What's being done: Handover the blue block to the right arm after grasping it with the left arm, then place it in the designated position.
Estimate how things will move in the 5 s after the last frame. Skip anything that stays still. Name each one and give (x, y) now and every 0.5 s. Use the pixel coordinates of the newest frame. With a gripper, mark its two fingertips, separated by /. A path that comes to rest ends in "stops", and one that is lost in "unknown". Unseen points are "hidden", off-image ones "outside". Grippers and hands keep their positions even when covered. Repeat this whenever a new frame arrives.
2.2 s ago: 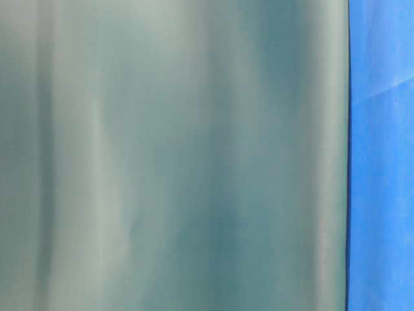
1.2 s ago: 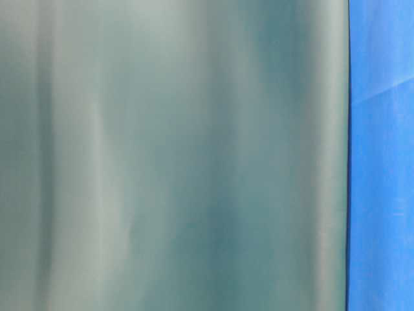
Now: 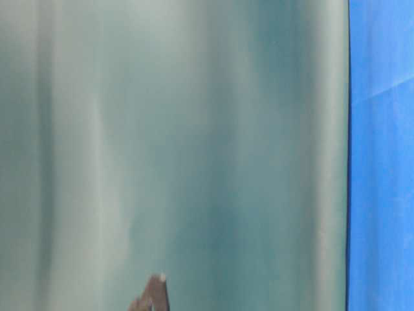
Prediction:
left gripper: (137, 299)/(158, 275) (144, 142)/(162, 145) (182, 93)/(196, 107) (265, 96)/(269, 104) (290, 105)/(292, 111) (299, 113)/(300, 118) (300, 113)/(301, 119) (303, 111)/(301, 116) outside outside outside

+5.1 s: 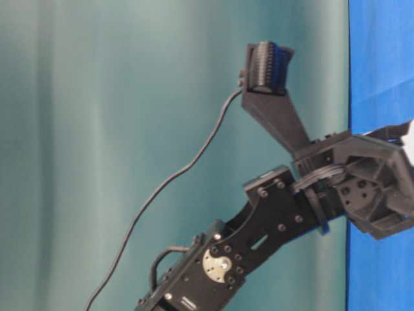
blue block: hidden hidden hidden (305, 130) (283, 133) (245, 137) (208, 141) (193, 147) (178, 154) (163, 161) (126, 201)
left gripper: outside outside outside (335, 129)/(331, 133) (312, 131)/(309, 136) (273, 134)/(271, 141) (234, 137)/(233, 145) (217, 141)/(217, 151) (200, 145)/(202, 157) (183, 150)/(186, 163) (134, 187)/(151, 191)

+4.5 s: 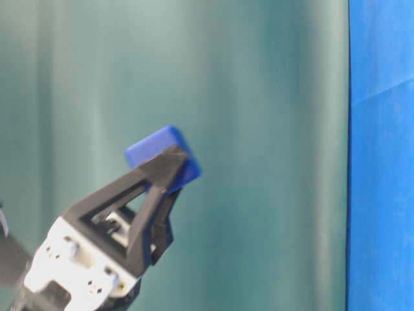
blue block: (163, 161) (125, 202) stops
left gripper: (182, 150)/(186, 163) (134, 187)/(151, 191) stops
right gripper: outside outside outside outside outside outside outside outside outside (86, 13)/(159, 0) (89, 126)/(162, 110)

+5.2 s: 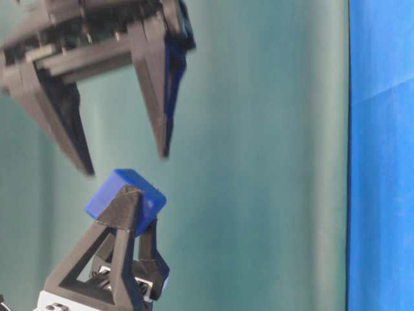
blue block: (125, 202) (121, 203) (106, 202) (112, 200) (114, 189) (112, 160) (102, 80) (107, 65) (121, 59) (128, 54) (129, 53)
left gripper: (134, 188)/(151, 192) (129, 187)/(149, 191) (117, 188)/(140, 191) (123, 187)/(144, 191) (124, 191)/(149, 192) (125, 193)/(152, 192) stops
right gripper: (90, 174)/(164, 157) (87, 220)/(163, 204) (78, 221)/(150, 209) (85, 219)/(155, 207) (89, 209)/(156, 195) (89, 182)/(153, 166) (80, 105)/(139, 87) (85, 73)/(131, 70) (108, 58)/(131, 65) (121, 53)/(133, 62) (123, 53)/(135, 61)

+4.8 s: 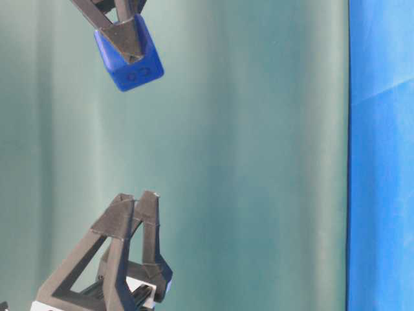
blue block: (129, 53) (130, 52) (132, 52) (144, 46) (177, 28) (184, 23) (184, 23) (184, 23) (227, 49) (324, 93) (413, 127)
right gripper: (122, 53)/(135, 62) (123, 53)/(136, 61) (124, 52)/(137, 61) (138, 48)/(152, 53) (170, 34)/(189, 30) (177, 30)/(198, 23) (177, 30)/(198, 23) (177, 30)/(198, 23) (220, 57)/(247, 49) (320, 100)/(338, 88) (413, 135)/(413, 117)

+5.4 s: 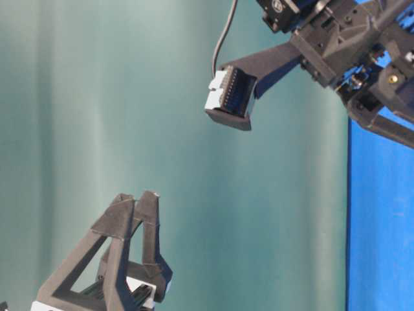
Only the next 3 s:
right gripper: outside outside outside outside (234, 84)/(237, 67) (215, 78)/(215, 61) (183, 67)/(176, 51)

